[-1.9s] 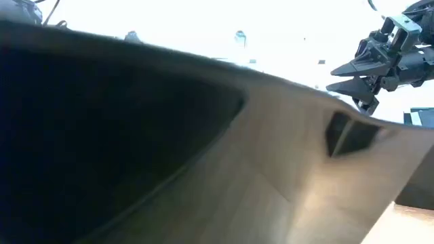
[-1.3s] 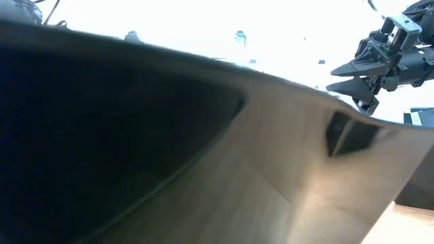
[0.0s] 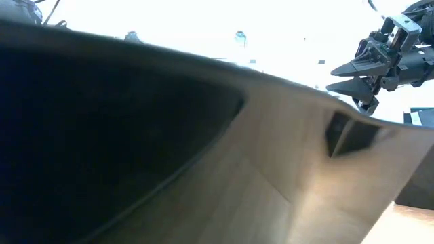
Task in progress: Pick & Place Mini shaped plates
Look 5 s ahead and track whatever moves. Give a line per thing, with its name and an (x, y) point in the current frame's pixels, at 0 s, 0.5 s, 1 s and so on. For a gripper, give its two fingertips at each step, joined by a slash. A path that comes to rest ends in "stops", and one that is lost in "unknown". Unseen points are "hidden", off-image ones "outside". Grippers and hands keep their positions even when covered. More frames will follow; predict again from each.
robot's right gripper: (334, 85)/(331, 97) (334, 85)/(331, 97) (333, 84)/(330, 96) (330, 76)/(327, 88) (330, 37)/(324, 51) (312, 57)/(313, 65) (311, 73)/(317, 74) (315, 107)/(324, 109) (324, 135)/(333, 135) (326, 151)/(334, 150) (336, 154)/(339, 153)

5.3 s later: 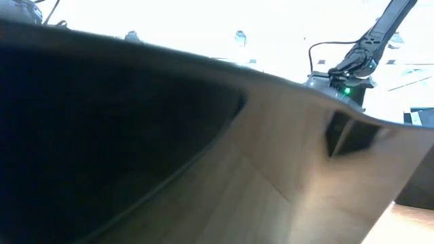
robot's right gripper: (341, 155)/(341, 155) (326, 118)/(326, 118) (283, 50)/(283, 50) (258, 78)/(258, 78) (261, 92)/(261, 92) (261, 81)/(263, 80) (322, 76)/(323, 78) (373, 136)/(368, 136) (347, 143)/(352, 140) (353, 159)/(360, 158) (343, 150)/(343, 150)

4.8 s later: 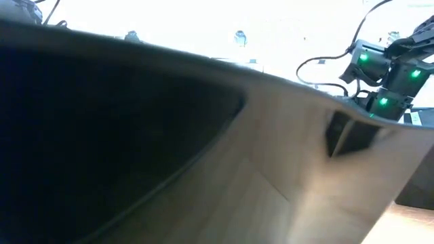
robot's left gripper: (118, 73)/(123, 67) (118, 73)/(123, 67) (118, 73)/(123, 67) (118, 73)/(123, 67) (118, 73)/(123, 67) (118, 73)/(123, 67) (118, 73)/(123, 67) (118, 73)/(123, 67) (118, 63)/(123, 56) (116, 47)/(119, 36) (132, 24)/(130, 11)
robot's right gripper: (352, 157)/(353, 157) (327, 119)/(327, 119) (280, 51)/(280, 51) (223, 55)/(223, 55) (227, 85)/(227, 85) (230, 93)/(229, 92) (222, 78)/(223, 76) (235, 7)/(238, 11) outside outside outside

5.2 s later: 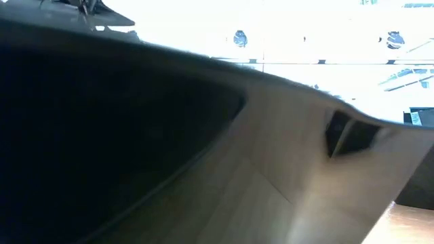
robot's left gripper: (143, 33)/(141, 20) (88, 74)/(76, 58) (63, 122)/(39, 117) (70, 130)/(51, 129) (85, 124)/(71, 124) (57, 130)/(40, 129) (51, 146)/(38, 147) (39, 136)/(38, 136) (158, 38)/(158, 38) (183, 61)/(184, 61) (189, 82)/(189, 82)
robot's right gripper: outside outside outside outside outside outside/(271, 0) outside/(271, 1) outside/(271, 2) outside/(271, 2) outside outside

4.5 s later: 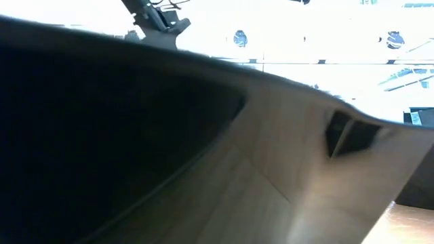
robot's left gripper: (183, 61)/(184, 61) (189, 82)/(189, 82) (188, 82)/(189, 82) (187, 81)/(192, 79) (184, 50)/(191, 44) (99, 50)/(105, 43) (45, 83)/(49, 80) (39, 131)/(41, 132) (47, 142)/(50, 144) (56, 145)/(60, 149) (57, 153)/(60, 156)
robot's right gripper: outside outside outside outside outside/(271, 2) stops

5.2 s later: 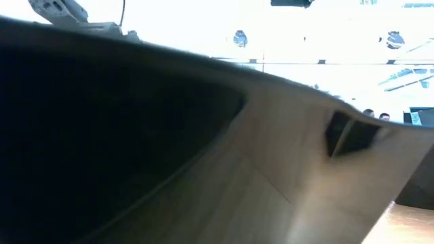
dark flat-sided plate: (414, 169) (414, 169) (414, 169) (414, 169) (414, 169) (414, 169) (414, 169) (415, 170) (417, 171) (419, 172) (422, 173)
robot's left gripper: (65, 152)/(65, 152) (141, 89)/(141, 89) outside (134, 109)/(133, 109) (127, 131)/(125, 131) (145, 98)/(137, 90) (115, 50)/(97, 34) (97, 34)/(84, 17) (38, 1)/outside outside outside
robot's right gripper: (271, 0)/(272, 4) (272, 4)/(273, 8) (273, 5)/(273, 8) (272, 4)/(273, 10) (273, 6)/(275, 14) outside/(276, 6) (278, 20)/(272, 29) (294, 112)/(276, 104) (264, 142)/(245, 123) (257, 157)/(236, 137) (254, 164)/(232, 144)

